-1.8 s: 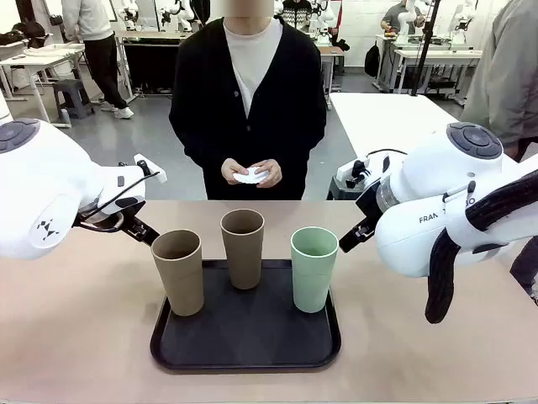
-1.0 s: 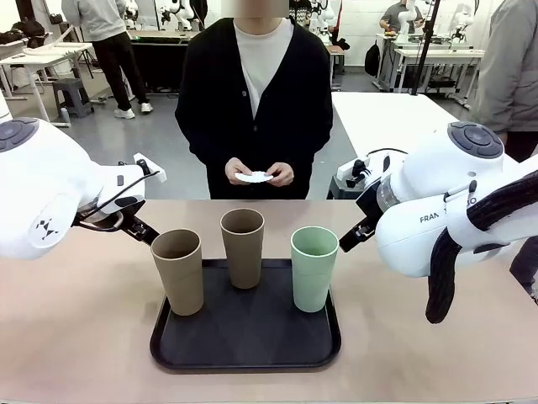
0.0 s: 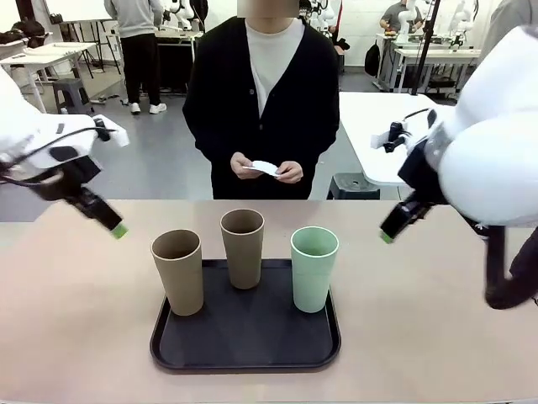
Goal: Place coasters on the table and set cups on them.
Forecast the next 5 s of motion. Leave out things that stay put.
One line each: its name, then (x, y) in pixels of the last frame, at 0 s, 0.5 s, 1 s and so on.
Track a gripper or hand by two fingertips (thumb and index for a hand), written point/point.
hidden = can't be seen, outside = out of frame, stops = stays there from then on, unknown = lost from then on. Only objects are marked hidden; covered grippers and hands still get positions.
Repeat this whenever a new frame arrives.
white scalloped coaster: (265, 169) (251, 173) (237, 176) (247, 178) (256, 178) (269, 179) (283, 180) (323, 199) (369, 224) (397, 238) (397, 238)
white scalloped coaster: (261, 167) (247, 171) (232, 175) (241, 176) (247, 176) (247, 176) (246, 175) (245, 175) (243, 175) (238, 174) (231, 173)
white scalloped coaster: (262, 167) (248, 171) (233, 174) (242, 175) (248, 176) (247, 176) (246, 175) (245, 175) (243, 175) (238, 174) (231, 173)
hand on the left: (251, 164)/(256, 172) (238, 168)/(241, 175) (224, 172)/(225, 178) (234, 173)/(238, 179) (240, 175)/(242, 180) (239, 174)/(242, 180) (239, 174)/(242, 179) (237, 174)/(241, 179) (236, 174)/(240, 179) (232, 174)/(236, 179) (224, 172)/(228, 177)
hand on the right: (277, 172)/(278, 177) (261, 172)/(264, 178) (245, 173)/(250, 179) (254, 178)/(256, 185) (265, 176)/(264, 182) (280, 177)/(277, 183) (295, 177)/(290, 183) (306, 180)/(304, 187) (316, 184)/(318, 191) (306, 183)/(309, 191) (265, 176)/(266, 183)
robot's left gripper: (120, 235)/(93, 216) (73, 259)/(46, 234) (37, 213)/(38, 214) outside outside/(1, 212) outside/(8, 214) (2, 183)/(8, 220) stops
robot's right gripper: (419, 216)/(387, 238) (474, 229)/(436, 261) (482, 209)/(465, 210) outside outside outside outside outside outside outside (427, 166)/(413, 165)

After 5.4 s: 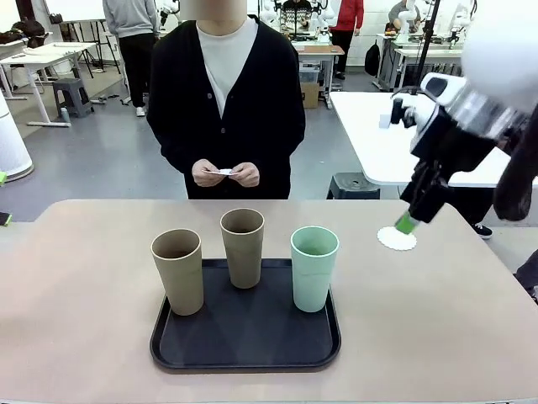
white scalloped coaster: (224, 172) (234, 171) (243, 171) (252, 171) stops
white scalloped coaster: (225, 172) (235, 171) (244, 171) (253, 171) stops
hand on the left: (219, 171)/(222, 176) (228, 171)/(231, 176) (237, 170)/(240, 175) (246, 170)/(250, 175) stops
hand on the right: (232, 171)/(231, 177) (240, 171)/(240, 176) (249, 170)/(249, 175) (257, 170)/(258, 174) (258, 169)/(259, 173) stops
robot's right gripper: (407, 204)/(403, 232) (410, 210)/(408, 240) (399, 216)/(414, 246) (401, 233)/(414, 262) (380, 250)/(388, 275) (381, 248)/(388, 273) (370, 245)/(379, 272) (359, 253)/(367, 284) (339, 254)/(346, 284) (325, 254)/(332, 283) (315, 262)/(322, 292)

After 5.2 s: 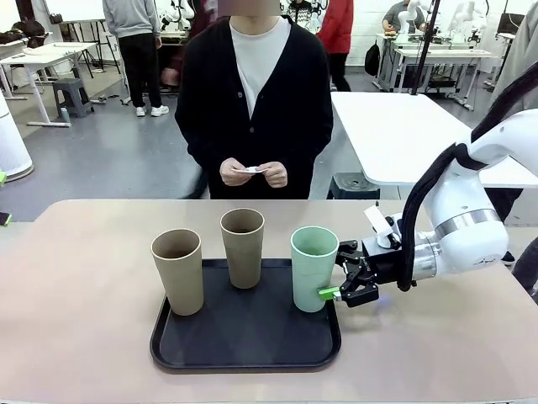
mint green cup: (314, 268) (313, 268) (312, 268) (324, 240) (350, 172) (357, 156) (371, 141) (403, 107) (428, 121) (433, 124) (429, 140)
robot's right gripper: (311, 265)/(318, 295) (296, 275)/(300, 293) (296, 274)/(300, 292) (310, 244)/(314, 266) (335, 171)/(339, 192) (335, 172)/(340, 193) (364, 143)/(364, 154) (392, 120)/(392, 128) (417, 133)/(423, 143) (417, 133)/(424, 145) (408, 147)/(419, 163)

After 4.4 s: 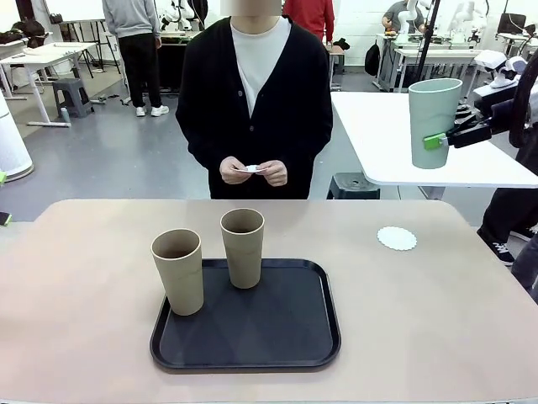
mint green cup: (433, 122) (431, 131) (419, 173) (414, 184) (409, 195) (410, 199) (410, 199) (409, 203) (407, 207) (405, 210) (405, 211)
robot's right gripper: (417, 133)/(424, 144) (410, 141)/(421, 156) (403, 179)/(412, 193) (395, 196)/(403, 207) (394, 198)/(402, 209) (395, 203)/(404, 214) (395, 204)/(404, 215) (392, 207)/(402, 223) (390, 212)/(401, 228) stops

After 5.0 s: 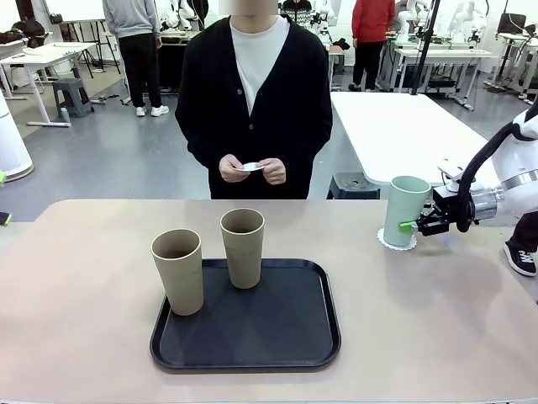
robot's right gripper: (388, 213)/(398, 228) (389, 212)/(401, 229) (393, 217)/(404, 233) (405, 217)/(415, 231) (434, 214)/(440, 228) (489, 190)/(489, 207) (483, 177)/(465, 197) (482, 172)/(457, 193) (480, 172)/(456, 192) (486, 179)/(462, 192) outside

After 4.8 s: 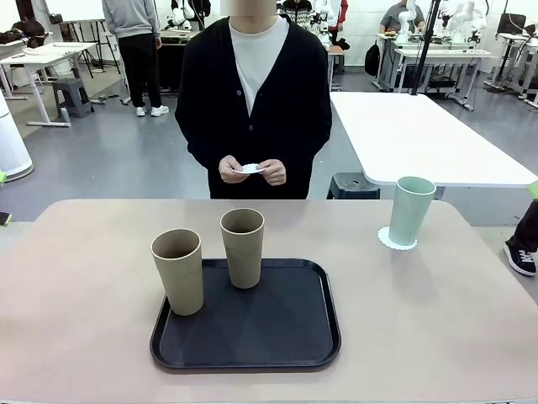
white scalloped coaster: (249, 169) (248, 170) (248, 172) (247, 175) (234, 174) (153, 209) (112, 235) (108, 240) stops
white scalloped coaster: (250, 168) (251, 169) (252, 171) (253, 173) (254, 173) (257, 168) (256, 167) (253, 168) (240, 170) (231, 171) (230, 171)
hand on the left: (242, 168)/(246, 174) (239, 169)/(244, 175) (236, 171)/(241, 177) (235, 173)/(235, 179) (219, 171)/(223, 176) (141, 202)/(138, 203) (117, 214)/(109, 211) (140, 203)/(130, 199) (223, 164)/(225, 175) (223, 170)/(227, 175) (223, 169)/(227, 175)
hand on the right: (258, 166)/(261, 171) (257, 168)/(258, 173) (258, 170)/(257, 175) (262, 171)/(259, 178) (263, 171)/(259, 177) (267, 166)/(261, 172) (266, 165)/(261, 171) (262, 166)/(258, 173) (248, 169)/(244, 174) (238, 170)/(234, 176) (238, 169)/(234, 176)
robot's left gripper: (2, 183)/(8, 220) (2, 183)/(8, 220) (2, 183)/(8, 220) (2, 183)/(8, 220) (2, 183)/(8, 220) (2, 183)/(8, 220) (2, 183)/(8, 220) (2, 183)/(8, 220) (2, 183)/(8, 220) (18, 171)/(9, 185) (36, 176)/(30, 158)

